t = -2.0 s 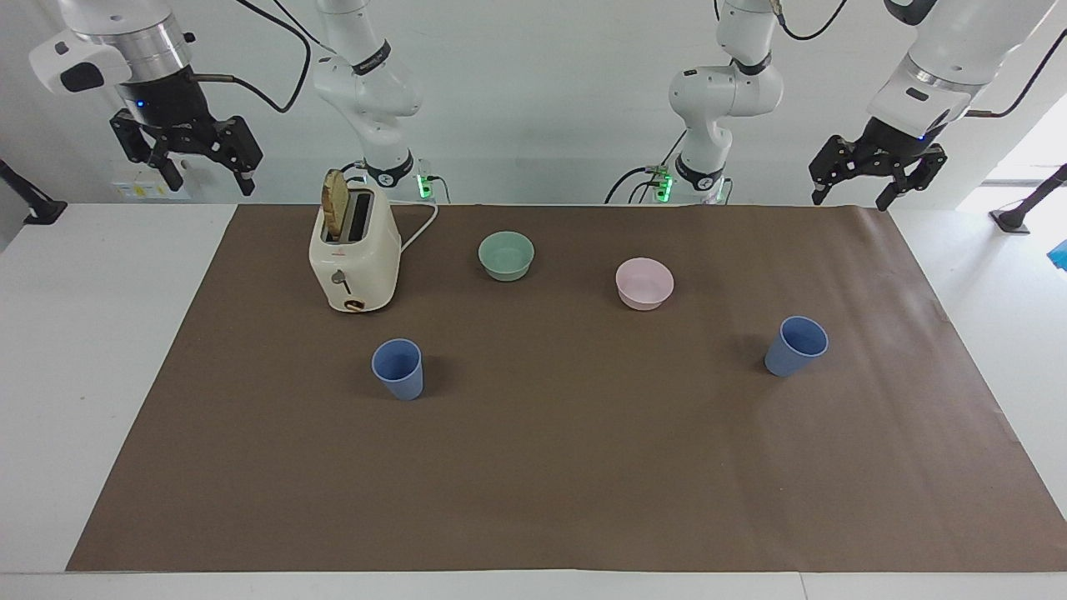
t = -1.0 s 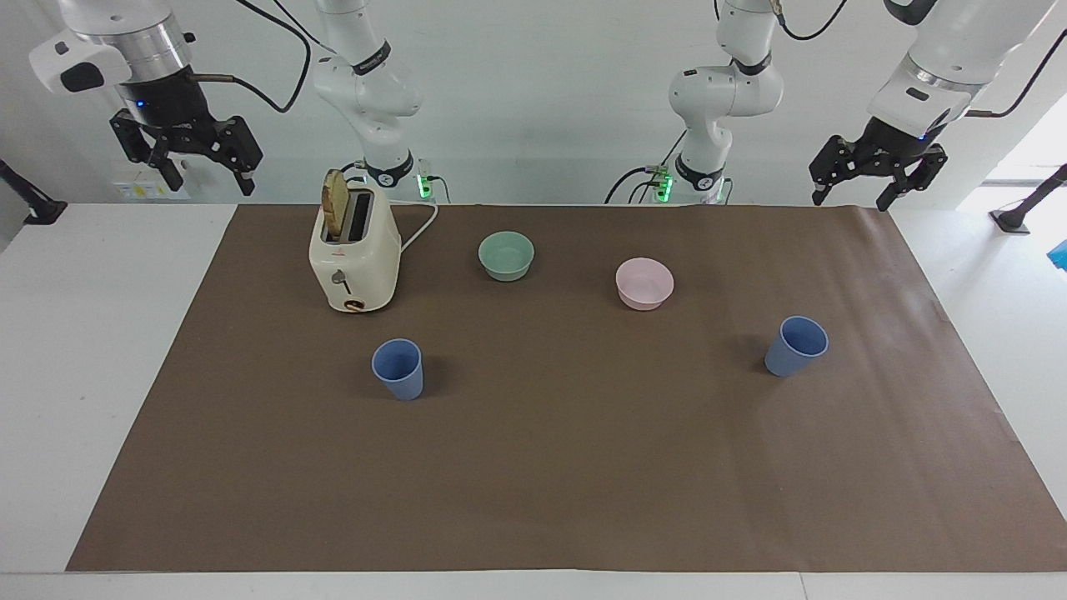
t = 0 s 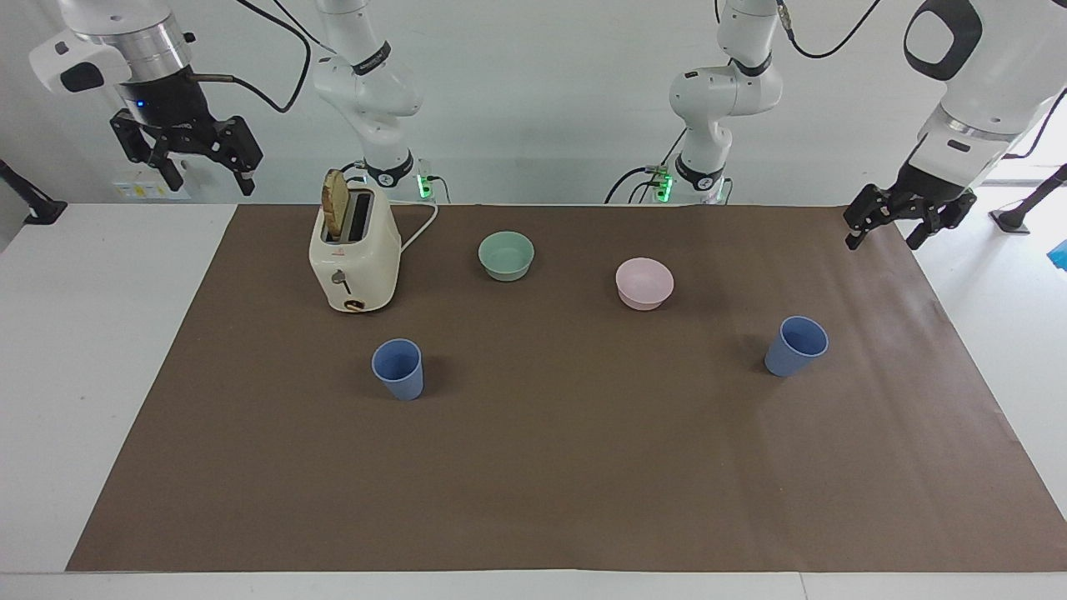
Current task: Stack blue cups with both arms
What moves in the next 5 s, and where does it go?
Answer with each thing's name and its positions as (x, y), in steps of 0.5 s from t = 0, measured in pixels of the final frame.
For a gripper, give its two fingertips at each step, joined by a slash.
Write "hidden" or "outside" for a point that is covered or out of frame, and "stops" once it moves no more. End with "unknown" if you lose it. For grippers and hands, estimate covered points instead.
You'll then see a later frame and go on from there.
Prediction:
blue cup: (795, 345) (795, 345) (795, 345) (795, 345) (795, 345) (800, 341) (766, 326) (693, 316) (609, 332) (591, 349) (593, 352)
robot's left gripper: (854, 238)/(912, 237) (874, 281)/(928, 276) (844, 320)/(892, 314) (815, 339)/(858, 331) (811, 344)/(838, 338) (824, 341)/(826, 340) (793, 317)/(795, 317) (683, 309)/(685, 309) (611, 338)/(613, 338) (613, 346)/(615, 346) (613, 349)/(616, 348)

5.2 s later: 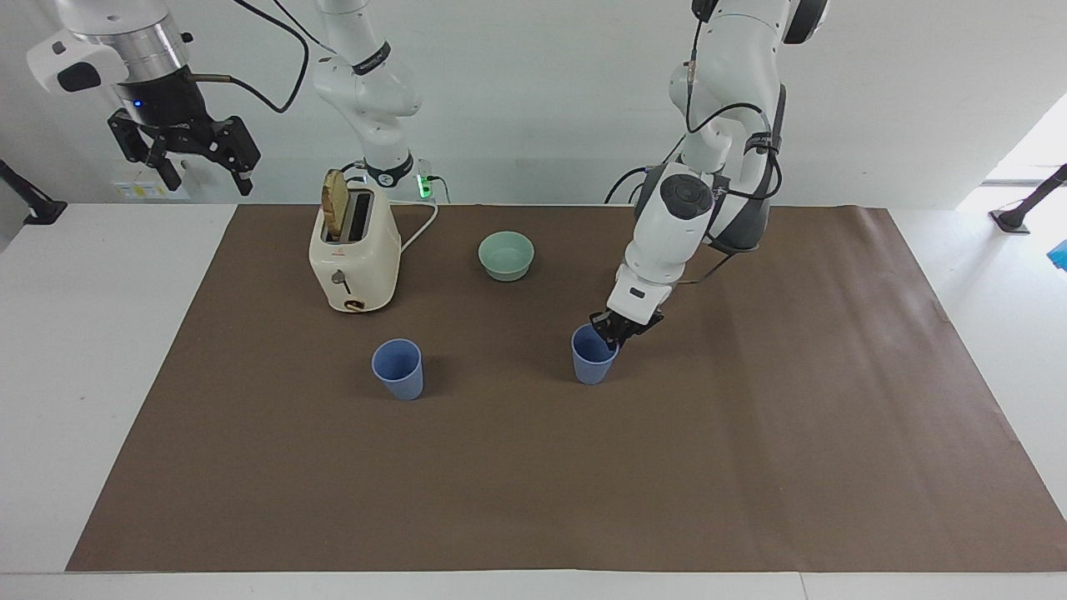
blue cup: (398, 368) (398, 368) (398, 368) (398, 368) (398, 368) (398, 368) (398, 368) (398, 370) (403, 364) (444, 333) (528, 299)
robot's left gripper: (612, 350)/(619, 349) (625, 338)/(669, 331) (706, 284)/(759, 283) (753, 259)/(809, 262) (797, 203)/(857, 206) (812, 190)/(874, 193) (816, 197)/(877, 201) (810, 196)/(872, 201) stops
robot's right gripper: (177, 186)/(244, 191) (188, 192)/(254, 194) (257, 258)/(319, 253) (304, 327)/(360, 320) (327, 343)/(379, 336) (337, 360)/(387, 353) (348, 372)/(396, 365) (367, 374)/(383, 372) (373, 371)/(375, 371) (417, 331)/(419, 330) (500, 294)/(503, 294)

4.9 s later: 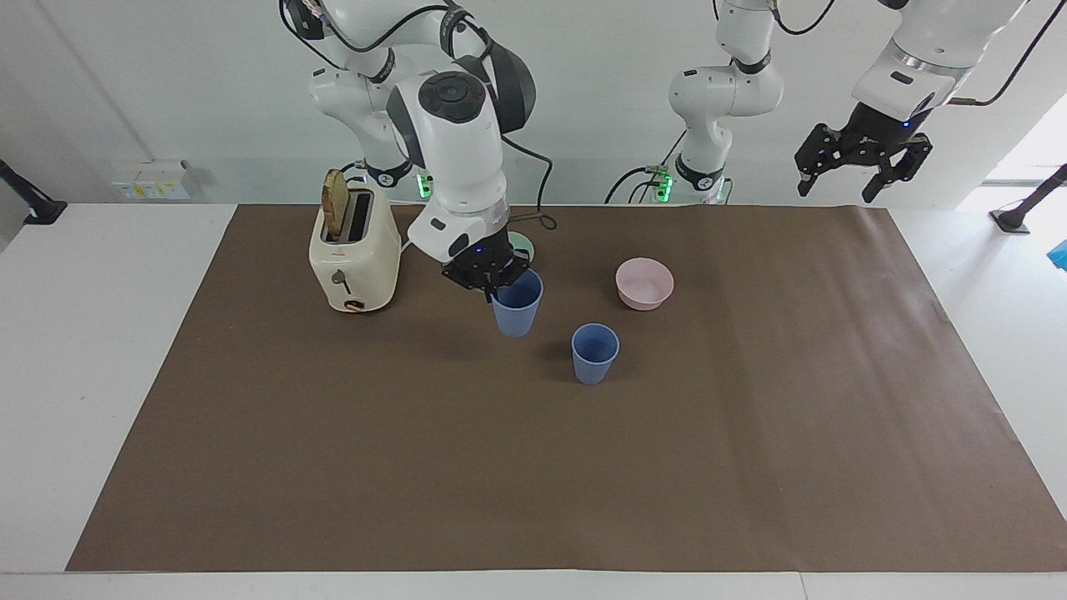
blue cup: (517, 302) (571, 291) (589, 310) (594, 310) (594, 315) (598, 322) (592, 331) (589, 339) (589, 346) stops
robot's right gripper: (488, 300)/(490, 299) (545, 286)/(547, 286) (565, 309)/(567, 308) (568, 310)/(571, 310) (574, 319)/(576, 319) (574, 322)/(576, 322) (570, 327)/(572, 326) (563, 336)/(567, 335) (545, 337)/(588, 331) (508, 341)/(558, 335) (395, 319)/(452, 315)

